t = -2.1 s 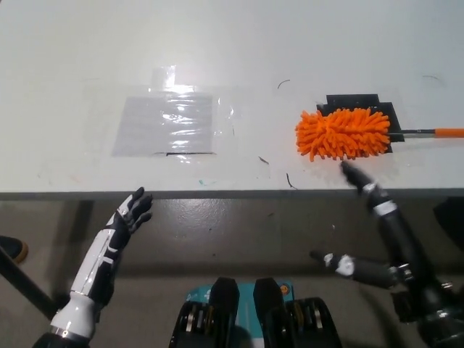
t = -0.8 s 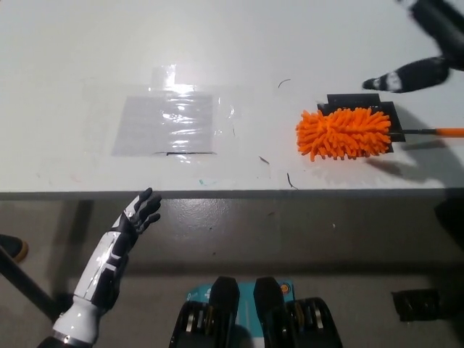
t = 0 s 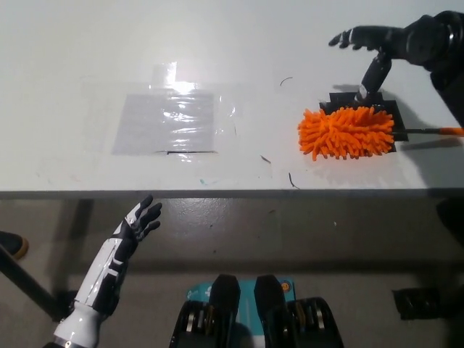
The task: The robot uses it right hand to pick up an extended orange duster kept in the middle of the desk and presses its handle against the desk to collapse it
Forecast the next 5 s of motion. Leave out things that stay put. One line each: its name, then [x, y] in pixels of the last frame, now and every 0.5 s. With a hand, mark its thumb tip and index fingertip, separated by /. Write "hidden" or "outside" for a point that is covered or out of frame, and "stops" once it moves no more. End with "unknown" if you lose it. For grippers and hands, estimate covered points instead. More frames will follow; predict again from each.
orange duster: [366, 134] [366, 134] [366, 134] [366, 133] [367, 128] [358, 122] [352, 117] hidden hidden [369, 14] [373, 26]
left hand: [125, 220]/[151, 196] [125, 220]/[151, 197] [124, 225]/[150, 202] [123, 225]/[148, 202] [121, 225]/[147, 202] [121, 225]/[147, 203] [121, 225]/[147, 202] [121, 225]/[147, 203] [120, 227]/[145, 205] stops
right hand: [357, 104]/[329, 44] [343, 122]/[319, 67] [335, 142]/[312, 91] [349, 152]/[324, 107] [352, 141]/[336, 104] [338, 132]/[336, 90] [334, 124]/[333, 79] outside outside outside [353, 6]/[399, 2]

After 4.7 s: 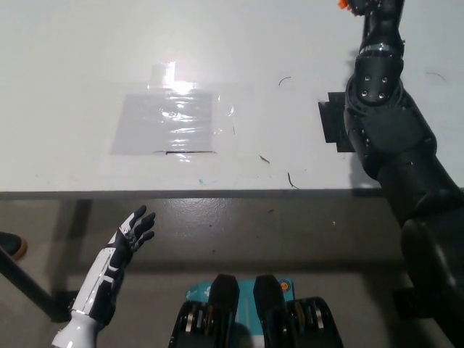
orange duster: [371, 18] [375, 32] [375, 63] [372, 104] [372, 113] hidden [352, 33] [349, 96] [348, 112] stops
right hand: [352, 0]/[395, 0] [354, 10]/[402, 4] [355, 50]/[403, 38] [355, 108]/[396, 90] [355, 120]/[394, 98] outside [346, 57]/[328, 11] [346, 108]/[324, 56] [295, 135]/[265, 71] [265, 150]/[236, 67] [255, 279]/[238, 183]

